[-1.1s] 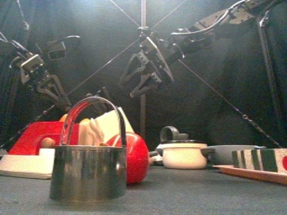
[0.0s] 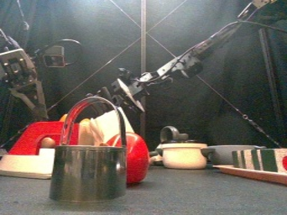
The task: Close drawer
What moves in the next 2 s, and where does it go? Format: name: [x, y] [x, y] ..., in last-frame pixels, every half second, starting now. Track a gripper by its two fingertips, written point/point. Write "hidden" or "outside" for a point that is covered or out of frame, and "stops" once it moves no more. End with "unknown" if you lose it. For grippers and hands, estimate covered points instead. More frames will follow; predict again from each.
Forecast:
red drawer with wooden knob: [61, 145] [62, 145] [66, 145] [70, 145] [74, 145]
left gripper: [44, 128]/[47, 127] [45, 132]/[48, 131] [49, 132]/[53, 131] [59, 131]/[62, 130] [66, 129]/[70, 127]
right gripper: [92, 116]/[103, 128] [89, 123]/[99, 135] stops

